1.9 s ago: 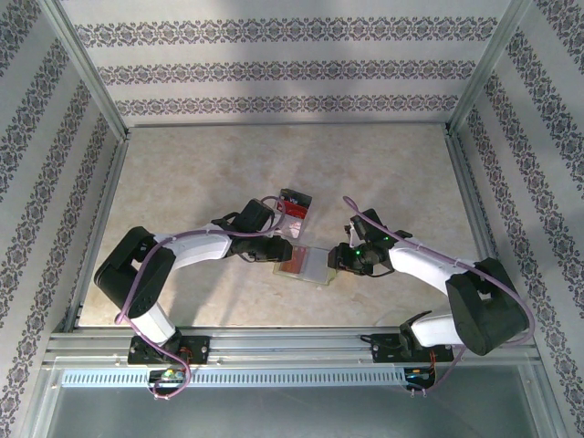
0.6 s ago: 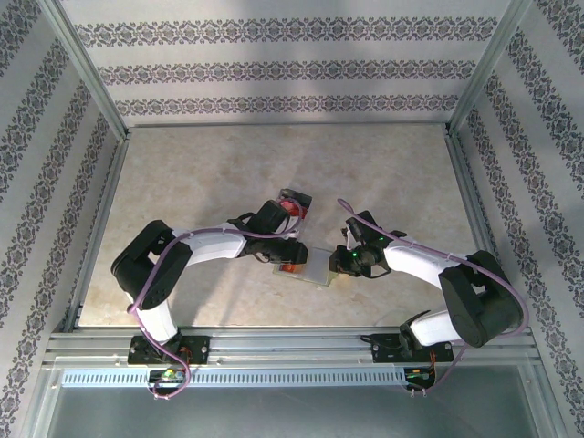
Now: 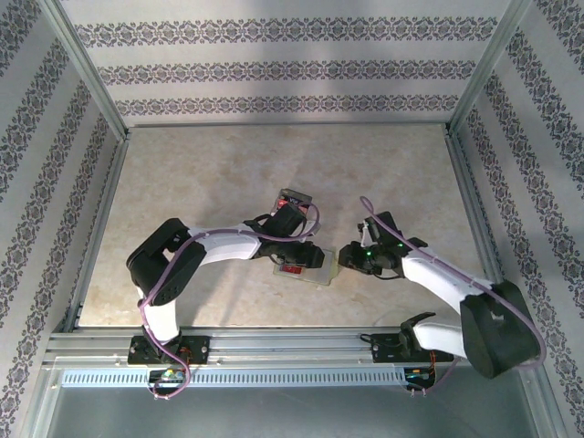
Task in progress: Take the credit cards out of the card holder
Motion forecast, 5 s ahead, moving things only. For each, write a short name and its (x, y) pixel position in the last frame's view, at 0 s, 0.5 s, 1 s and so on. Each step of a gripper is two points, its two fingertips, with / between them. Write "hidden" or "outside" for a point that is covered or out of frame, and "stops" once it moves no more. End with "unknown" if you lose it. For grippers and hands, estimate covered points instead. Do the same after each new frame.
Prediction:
robot's left gripper: (318, 264)/(325, 265) (335, 267)/(342, 268) (334, 252)/(340, 254) (286, 245)/(291, 244) (286, 249)/(289, 248) (287, 252)/(290, 251) (289, 252)/(291, 252) (288, 253)/(290, 253) stops
robot's right gripper: (340, 260)/(349, 262) (357, 252)/(365, 257) (350, 249)/(357, 254) (312, 252)/(318, 255) (311, 259)/(317, 261) (315, 258)/(322, 261) (305, 253)/(313, 257) (303, 255)/(309, 258) (302, 258)/(307, 260) stops

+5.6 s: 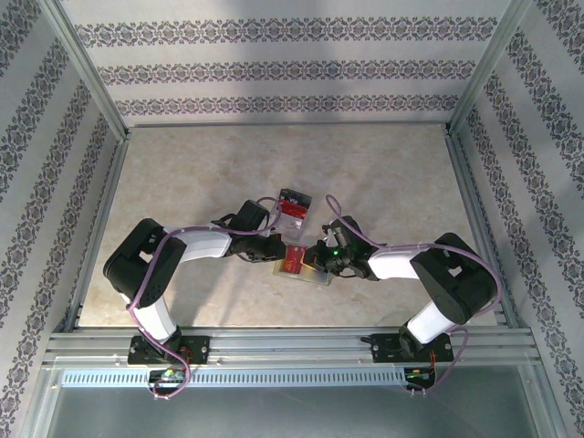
red credit card: (293, 259) (295, 260) (297, 260) (299, 261) (305, 247) (311, 232) (309, 230) (299, 238) (290, 246) (286, 246) (287, 237)
robot's left gripper: (287, 255)/(287, 255) (287, 255)/(288, 255) (287, 255)/(288, 255) (287, 255)/(288, 255) (283, 246)/(292, 245) (251, 204)/(268, 211) (249, 214)/(261, 246) (274, 229)/(277, 252) (283, 245)/(283, 249) (282, 245)/(282, 246) (282, 238)/(283, 248)
robot's right gripper: (301, 261)/(302, 261) (303, 262)/(307, 264) (301, 262)/(305, 264) (305, 263)/(305, 263) (322, 261)/(322, 261) (325, 231)/(325, 231) (316, 237)/(316, 237) (300, 248)/(300, 248) (294, 247)/(294, 247) (293, 251)/(293, 243) (291, 244)/(291, 244)

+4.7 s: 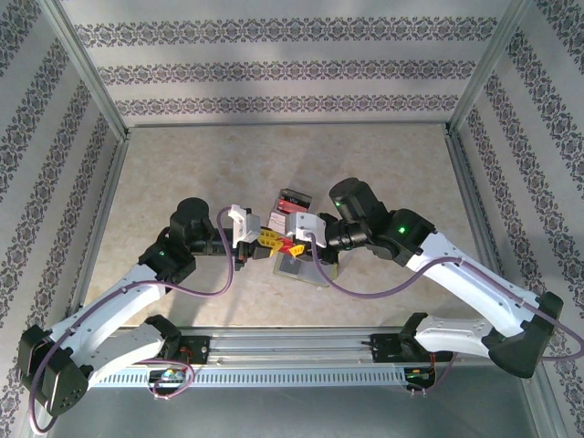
red credit card: (286, 245) (288, 231) (290, 217) (292, 205) stops
robot's left gripper: (283, 244)/(283, 245) (277, 231)/(280, 251) (236, 219)/(257, 248) (203, 224)/(234, 240) (209, 226)/(238, 243) (210, 227)/(239, 244) (212, 227)/(241, 243) (215, 225)/(245, 239) (240, 224)/(262, 229) (272, 249)/(288, 250) (285, 258)/(297, 259)
robot's right gripper: (291, 250)/(291, 243) (294, 242)/(294, 242) (292, 215)/(292, 215) (292, 205)/(292, 205) (291, 201)/(291, 201) (293, 203)/(293, 203) (293, 205)/(294, 201) (299, 191)/(305, 183) (334, 203)/(353, 195) (354, 230)/(376, 242) (356, 232)/(377, 246)

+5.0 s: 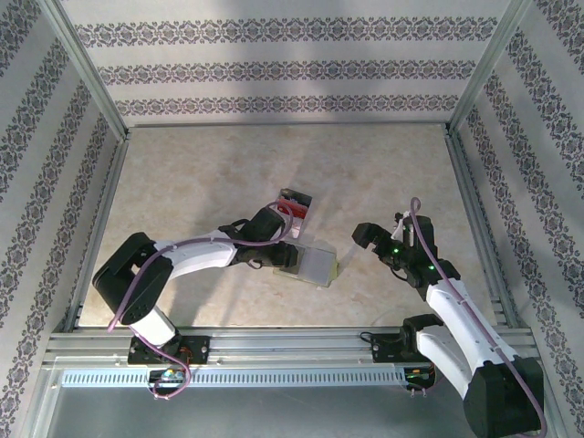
robot's left gripper: (285, 259)/(297, 260) (285, 260)/(295, 261) (290, 261)/(299, 262) (301, 262)/(309, 263) (323, 266)/(331, 268) (339, 267)/(346, 269) (307, 235)/(313, 237) (283, 244)/(287, 244) (285, 251)/(288, 251) stops
robot's right gripper: (356, 232)/(377, 246) (355, 233)/(376, 247) (340, 251)/(357, 259) (334, 255)/(348, 261) (343, 245)/(356, 252) (355, 243)/(368, 251) (341, 237)/(349, 242) (302, 252)/(310, 255) (310, 261)/(318, 265) (307, 255)/(316, 258) (298, 254)/(307, 258)

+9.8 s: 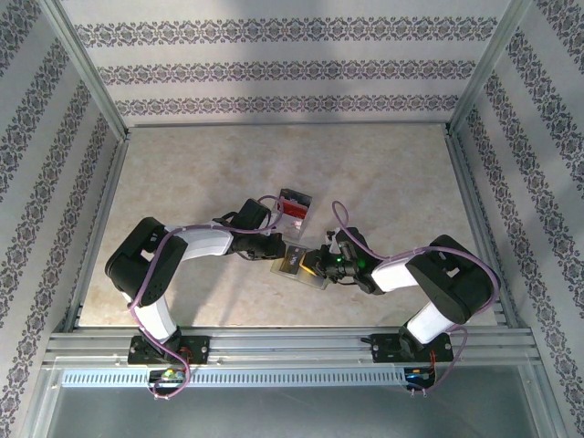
black credit card: (293, 260) (294, 260) (295, 261) (303, 252) (315, 238) (328, 224) (309, 227) (294, 239) (289, 241) (286, 240) (283, 238)
robot's left gripper: (285, 254)/(286, 254) (285, 254)/(286, 254) (285, 254)/(286, 254) (285, 254)/(287, 253) (283, 231)/(291, 232) (247, 202)/(264, 213) (245, 206)/(258, 236) (263, 217)/(267, 245) (280, 234)/(280, 248) (282, 239)/(282, 239) (282, 239)/(282, 239)
robot's right gripper: (300, 262)/(301, 263) (300, 261)/(303, 265) (300, 262)/(302, 264) (307, 266)/(307, 266) (324, 257)/(324, 257) (335, 228)/(335, 228) (318, 228)/(318, 228) (306, 243)/(306, 243) (298, 242)/(298, 242) (297, 244)/(297, 239) (291, 243)/(291, 240)

